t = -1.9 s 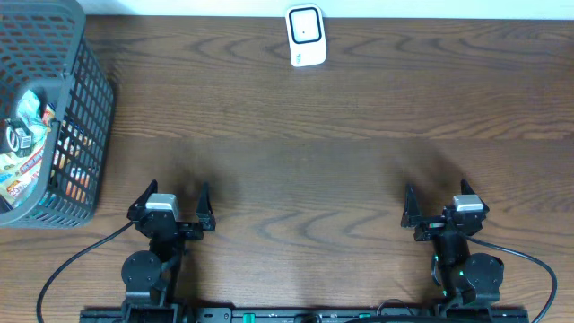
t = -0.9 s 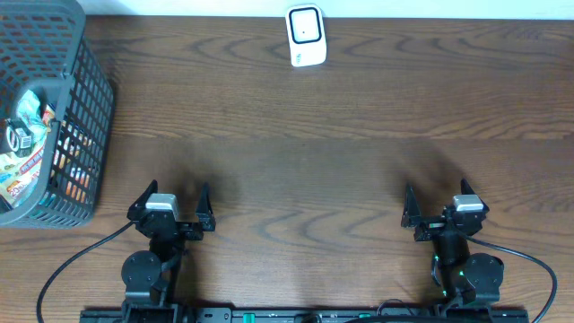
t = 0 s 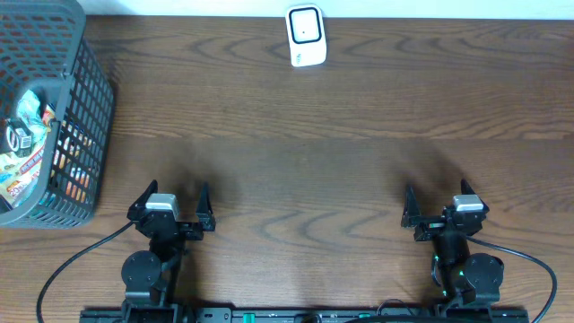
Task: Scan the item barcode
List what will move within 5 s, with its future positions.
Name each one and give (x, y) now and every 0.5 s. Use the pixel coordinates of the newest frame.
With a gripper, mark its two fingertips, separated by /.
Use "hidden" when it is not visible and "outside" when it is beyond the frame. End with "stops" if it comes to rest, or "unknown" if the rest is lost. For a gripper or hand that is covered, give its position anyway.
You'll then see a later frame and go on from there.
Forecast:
light teal wipes packet: (30, 115) (30, 115) hidden hidden (30, 115) (30, 115) (30, 115) (30, 112) (29, 107) (33, 97) hidden
robot's left gripper: (159, 183)/(206, 185) (185, 182)/(223, 188) (161, 149)/(205, 180) (68, 12)/(145, 19) outside outside outside/(32, 118) (26, 170)/(67, 147) (27, 180)/(72, 167) (19, 155)/(60, 147) (21, 140)/(67, 143)

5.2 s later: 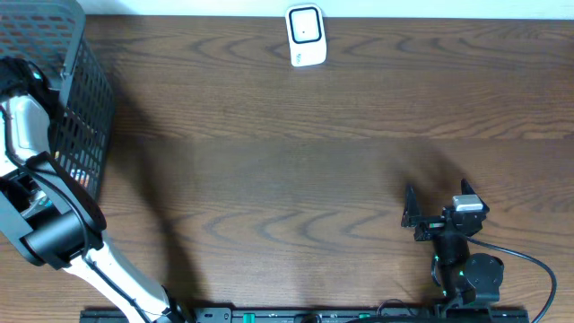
yellow snack bag: (38, 144) (38, 144) (32, 138) (31, 133) (63, 135) (63, 135) (63, 136) (62, 136) (39, 103) (52, 51) (197, 69)
light teal wipes packet: hidden (30, 93) hidden hidden (17, 111) stops
robot's left gripper: (27, 143)/(71, 147) (30, 157)/(61, 159) (46, 146)/(50, 146) (27, 113)/(29, 112) outside outside/(30, 78) (48, 147)/(80, 121) (62, 141)/(80, 126) (56, 125)/(58, 124) outside (242, 45)/(243, 43)

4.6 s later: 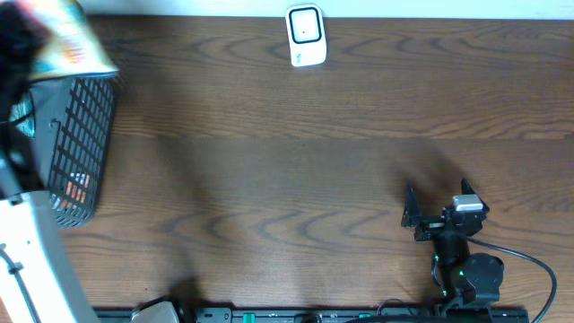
yellow snack bag: (65, 38) (245, 81) (320, 120) (328, 133) stops
small teal tissue pack: (47, 205) (47, 205) (47, 205) (47, 205) (47, 205) (47, 205) hidden (3, 146) (63, 80) (203, 93) (268, 124)
robot's left gripper: (37, 5)/(38, 3) (269, 69)/(270, 68) (322, 120)/(335, 107) (257, 37)/(286, 26) outside (15, 194)/(38, 166) (35, 212)/(52, 194) (28, 182)/(29, 180) outside (231, 80)/(234, 80) (263, 120)/(286, 123)

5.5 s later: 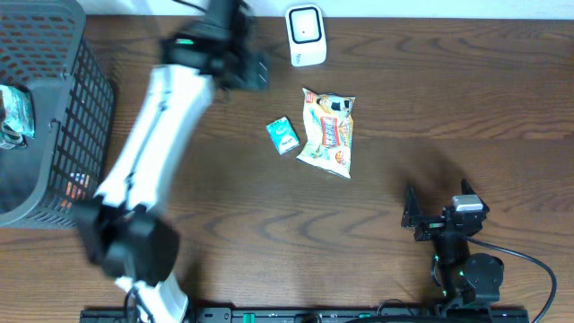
light teal wipes packet: (17, 111) (17, 111) (17, 111) (17, 111) hidden (22, 95) (76, 71) (170, 88) (204, 110) (239, 131) (246, 135)
dark box with round white logo: (11, 137) (11, 137) (11, 137) (11, 137) hidden (29, 134) (29, 134) hidden hidden (29, 134) (29, 134)
robot's left gripper: (230, 76)/(264, 75) outside outside (4, 108)/(37, 97) (34, 103)/(41, 101) outside (62, 54)/(64, 51) (228, 90)/(232, 90) (246, 122)/(257, 121) (247, 106)/(264, 102) (15, 19)/outside

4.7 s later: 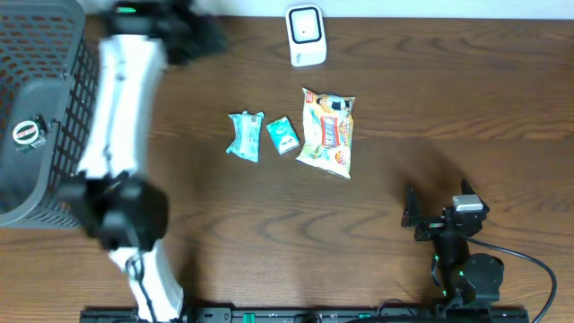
small orange tissue pack: hidden (76, 187) (76, 187) (73, 187) (70, 187) (79, 170) (130, 86) (208, 62) (283, 106) (294, 119) (297, 119)
robot's left gripper: (198, 48)/(221, 38) outside/(4, 43) (15, 172)/(45, 142) (50, 198)/(77, 172) (72, 204)/(90, 186) (41, 166)/(44, 162) outside (227, 71)/(232, 69) (277, 113)/(282, 111) (283, 122)/(308, 112) (187, 41)/(224, 24)

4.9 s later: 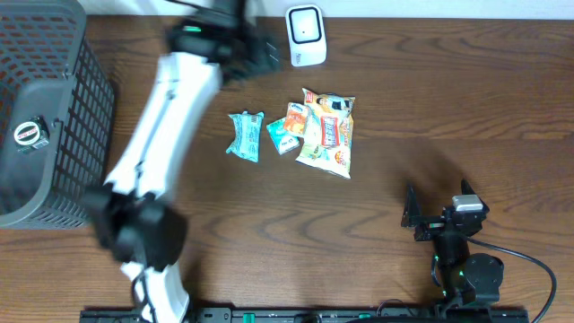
dark box with round white logo: (30, 135) (30, 135) (30, 135) (30, 135) (32, 135) (23, 96) (13, 58) (41, 42) (124, 63) (208, 83) (258, 95)
robot's left gripper: (238, 69)/(273, 58) outside outside (1, 131)/(40, 110) (17, 135)/(49, 118) (25, 134)/(42, 122) outside (69, 24)/(80, 6) (225, 71)/(243, 65) (261, 84)/(279, 80) (250, 86)/(273, 83)

